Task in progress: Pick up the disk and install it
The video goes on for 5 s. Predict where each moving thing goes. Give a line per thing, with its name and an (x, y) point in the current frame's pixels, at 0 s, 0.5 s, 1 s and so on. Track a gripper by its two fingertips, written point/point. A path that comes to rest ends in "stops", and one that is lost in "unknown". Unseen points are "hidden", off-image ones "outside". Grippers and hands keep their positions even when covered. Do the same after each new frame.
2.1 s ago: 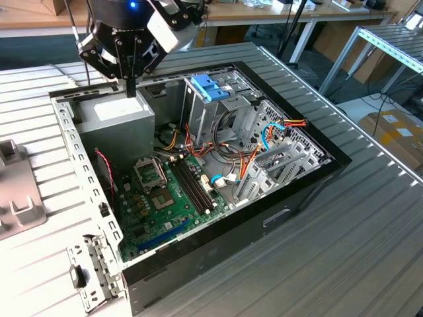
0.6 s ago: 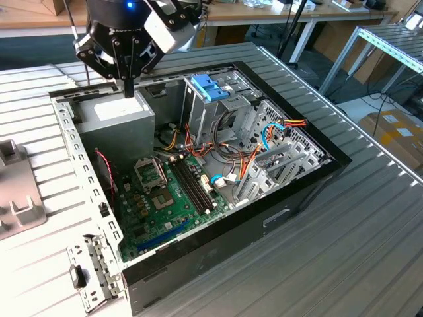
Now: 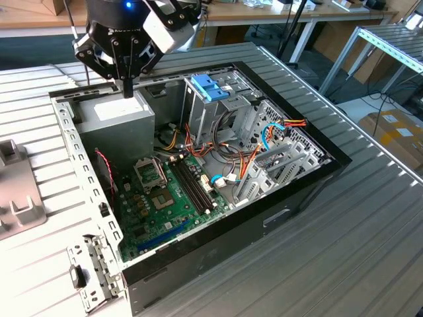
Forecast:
gripper: (129, 98)/(128, 98) (128, 98)/(127, 98) (126, 98)/(126, 98) (125, 98)/(125, 98) (125, 98)/(124, 99) (124, 99)/(124, 99) (122, 99)/(122, 99) (121, 99)/(120, 99) (119, 100)/(119, 100) stops

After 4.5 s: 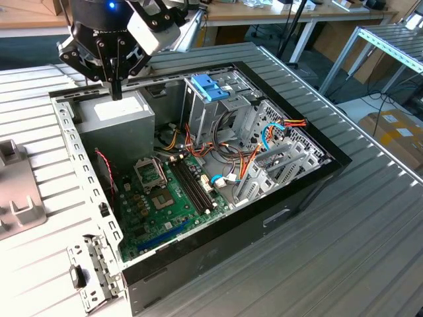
gripper: (118, 100)/(117, 100) (116, 100)/(116, 100) (115, 101)/(114, 101) (113, 101)/(113, 101) (112, 101)/(112, 101) (111, 101)/(110, 102) (109, 102)/(108, 102) (106, 102)/(105, 103) (104, 103)/(104, 103) (103, 103)/(102, 103) (100, 104)/(100, 104)

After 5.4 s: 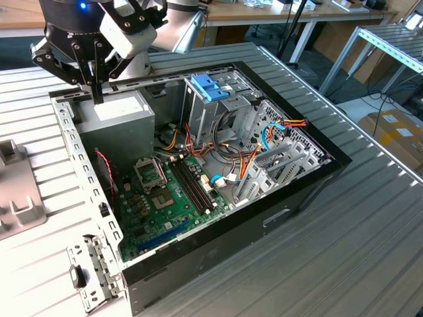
gripper: (99, 104)/(98, 104) (97, 105)/(96, 105) (95, 105)/(94, 105) (91, 106)/(91, 106) (89, 106)/(89, 106) (87, 107)/(87, 107) (85, 107)/(85, 107) (83, 107)/(83, 107) (81, 108)/(81, 108) stops

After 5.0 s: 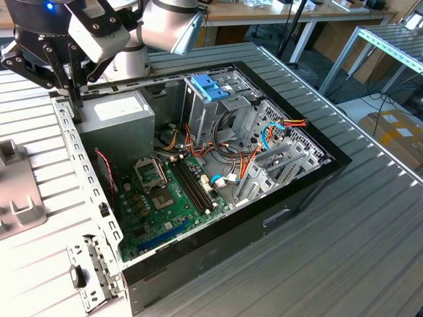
gripper: (79, 108)/(79, 108) (78, 108)/(77, 109) (76, 109)/(76, 109) (74, 109)/(74, 109) (74, 109)/(73, 110) (73, 110)/(73, 110) stops

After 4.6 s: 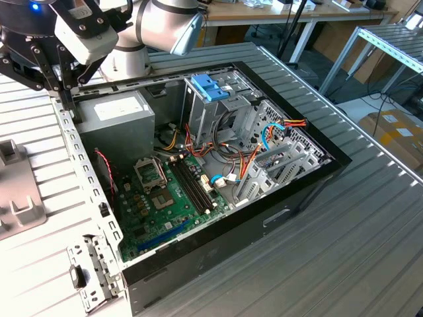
gripper: (70, 110)/(70, 110) (70, 110)/(69, 111) (69, 111)/(69, 111) (68, 111)/(68, 111) (68, 111)/(67, 111) (66, 112)/(66, 112) (66, 112)/(65, 112) (65, 112)/(64, 112) (64, 112)/(64, 113) stops

